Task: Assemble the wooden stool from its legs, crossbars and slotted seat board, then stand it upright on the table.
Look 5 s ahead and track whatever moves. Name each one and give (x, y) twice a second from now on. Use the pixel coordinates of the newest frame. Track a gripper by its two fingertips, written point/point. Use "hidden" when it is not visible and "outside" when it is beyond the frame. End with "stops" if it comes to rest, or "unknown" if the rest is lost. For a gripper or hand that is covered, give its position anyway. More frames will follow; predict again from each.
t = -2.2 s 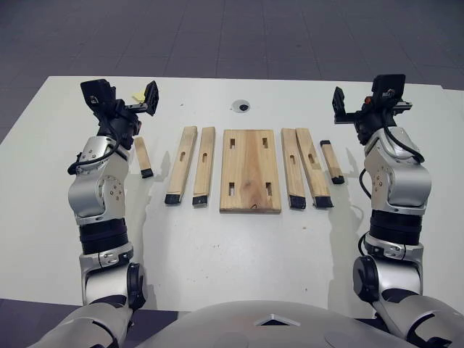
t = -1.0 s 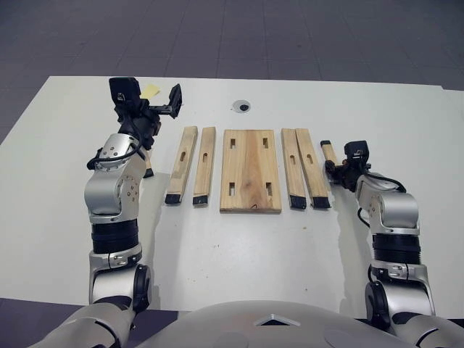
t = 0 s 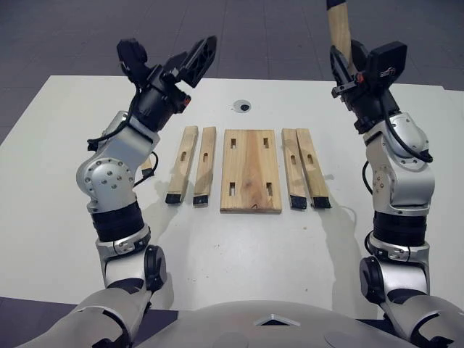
short wooden crossbar: (341, 36) (283, 58) (258, 67) (257, 67) (237, 79) (205, 99) (172, 118) (167, 125) (167, 130) (168, 134) (170, 135)
left gripper: (194, 49)/(215, 36) (238, 38)/(264, 17) (253, 36)/(275, 18) (251, 41)/(261, 33) (229, 56)/(236, 53) (196, 79)/(204, 77) (162, 102)/(172, 101) (155, 110)/(166, 109) (156, 114)/(166, 114) (156, 118)/(166, 118) (158, 120)/(168, 120)
right gripper: (333, 46)/(354, 41) (276, 69)/(296, 59) (253, 78)/(271, 68) (251, 79)/(269, 69) (268, 80)/(294, 71) (299, 81)/(337, 76) (329, 82)/(381, 80) (334, 79)/(389, 79) (334, 76)/(389, 77) stops

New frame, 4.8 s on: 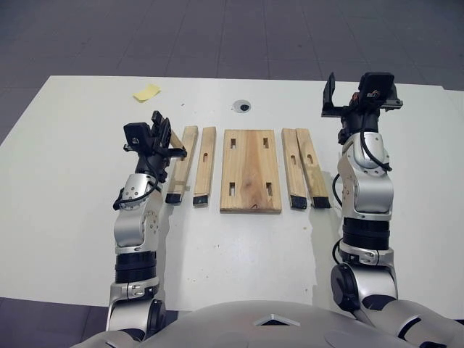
short wooden crossbar: (170, 134) (170, 137) (159, 139) (161, 140) (163, 140) (165, 140) (166, 141) (161, 142) stops
slotted wooden leg: (181, 165) (181, 165) (175, 166) (175, 166) (175, 166) (176, 166) (176, 165) (172, 166) stops
left gripper: (157, 118)/(168, 118) (158, 123)/(168, 123) (146, 125)/(156, 124) (148, 125)/(159, 124) (151, 125)/(162, 125) (154, 126)/(165, 127) (156, 131)/(168, 131) (155, 149)/(174, 149) (141, 143)/(178, 143) (106, 80)/(156, 80) (108, 73)/(160, 74)
right gripper: (333, 72)/(389, 75) (332, 74)/(388, 76) (332, 77)/(387, 79) (331, 77)/(387, 79) (328, 72)/(384, 74) (324, 65)/(381, 67) (321, 59)/(379, 61) (323, 58)/(380, 60) (325, 57)/(382, 59) (326, 57)/(382, 58) (320, 58)/(376, 57)

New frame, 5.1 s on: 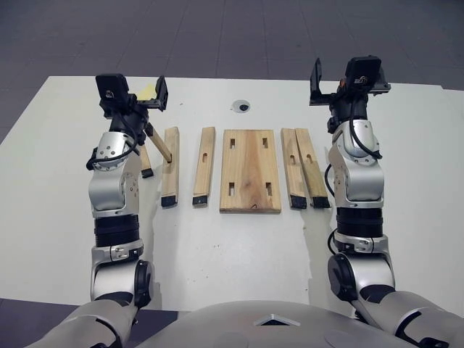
left gripper: (111, 75)/(162, 76) (119, 76)/(169, 77) (125, 76)/(171, 78) (120, 77)/(167, 78) (119, 77)/(167, 77) (120, 76)/(168, 77) (122, 76)/(170, 76) (119, 64)/(168, 65) (124, 60)/(172, 63) (120, 60)/(169, 65) (133, 122)/(179, 128)
right gripper: (318, 58)/(374, 57) (318, 59)/(374, 58) (316, 60)/(372, 58) (317, 61)/(372, 60) (317, 62)/(371, 61) (316, 63)/(370, 61) (315, 64)/(370, 62) (316, 63)/(370, 62) (318, 64)/(372, 63) (321, 66)/(376, 65) (330, 77)/(384, 77)

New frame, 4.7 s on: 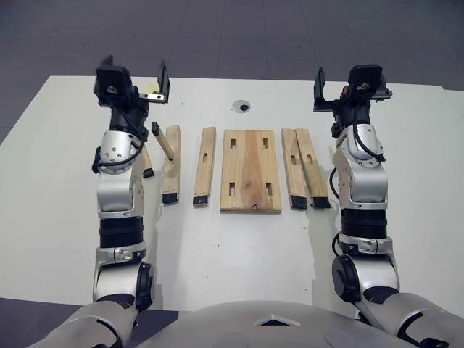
short wooden crossbar: (163, 141) (165, 141) (165, 141) (167, 137) (154, 76) (213, 41) (244, 27) (248, 27) (256, 30) (271, 36) (283, 42)
slotted wooden leg: (172, 164) (173, 164) (173, 164) (175, 161) (172, 104) (223, 74) (249, 60) (252, 59) (266, 60) (288, 60) (306, 61)
left gripper: (111, 55)/(163, 60) (148, 167)/(190, 173) (152, 186)/(186, 188) (159, 181)/(178, 183) (153, 136)/(175, 136) (190, 108)/(214, 117) (210, 95)/(234, 108) (214, 94)/(238, 107) (221, 114)/(239, 134) (232, 146)/(242, 178) (241, 170)/(245, 210)
right gripper: (321, 67)/(377, 66) (336, 84)/(389, 84) (333, 87)/(386, 88) (331, 83)/(385, 84) (304, 65)/(314, 67) (279, 19)/(288, 40) (270, 0)/(278, 24) (270, 0)/(278, 14) (284, 3)/(291, 13) (306, 7)/(313, 18) (325, 11)/(331, 22)

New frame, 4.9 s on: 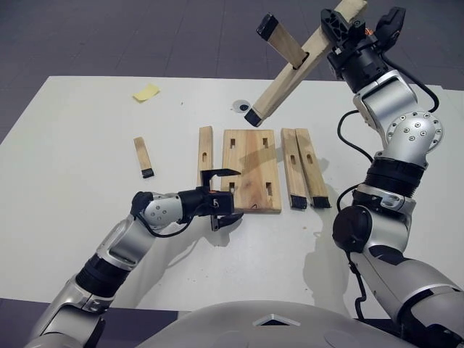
short wooden crossbar: (283, 41) (283, 45) (283, 49) (302, 68) (309, 100) (302, 117) (292, 120) (277, 130) (275, 132) (274, 134) (273, 136)
slotted wooden leg: (305, 60) (308, 62) (312, 64) (335, 77) (337, 115) (328, 132) (324, 126) (317, 122) (315, 123) (313, 123) (311, 124)
slotted wooden seat board: (250, 170) (252, 159) (254, 147) (254, 147) (254, 147) (254, 147) (256, 148) stops
left gripper: (241, 173)/(244, 214) (241, 158)/(249, 197) (242, 143)/(254, 180) (195, 92)/(234, 115) (128, 97)/(175, 83) (133, 88)/(177, 72) (129, 79)/(173, 60) (122, 62)/(170, 41) (130, 57)/(178, 36) (137, 51)/(187, 30) (136, 46)/(185, 24)
right gripper: (324, 10)/(330, 21) (328, 13)/(333, 24) (332, 15)/(337, 26) (359, 32)/(361, 43) (364, 80)/(365, 90) (352, 102)/(354, 110) (342, 93)/(350, 102) (324, 87)/(341, 97) (316, 85)/(342, 95) (307, 84)/(343, 94) (307, 89)/(350, 96)

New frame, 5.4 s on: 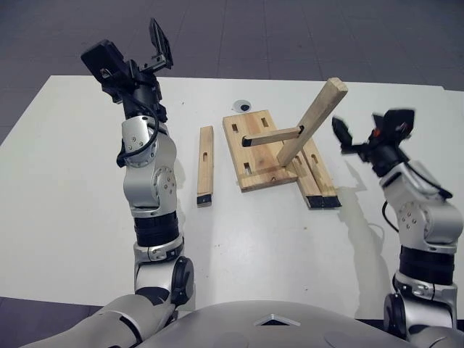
slotted wooden leg: (318, 167) (318, 167) (322, 167) (328, 164) (348, 125) (388, 3) (315, 18) (283, 24) (265, 14) (247, 5) (153, 67)
left gripper: (104, 43)/(152, 18) (135, 52)/(180, 30) (136, 61)/(179, 43) (138, 69)/(178, 55) (132, 63)/(166, 53) (141, 11)/(175, 0) (246, 0)/(278, 0) (246, 0)/(266, 0) (215, 0)/(231, 0) (184, 0)/(197, 0) (105, 38)/(110, 29)
right gripper: (334, 117)/(376, 114) (308, 167)/(347, 157) (312, 171)/(341, 162) (317, 172)/(337, 164) (341, 131)/(361, 126) (384, 0)/(411, 0) (302, 29)/(336, 17) (286, 44)/(323, 22) (298, 37)/(338, 12) (310, 29)/(352, 2) (359, 77)/(416, 67)

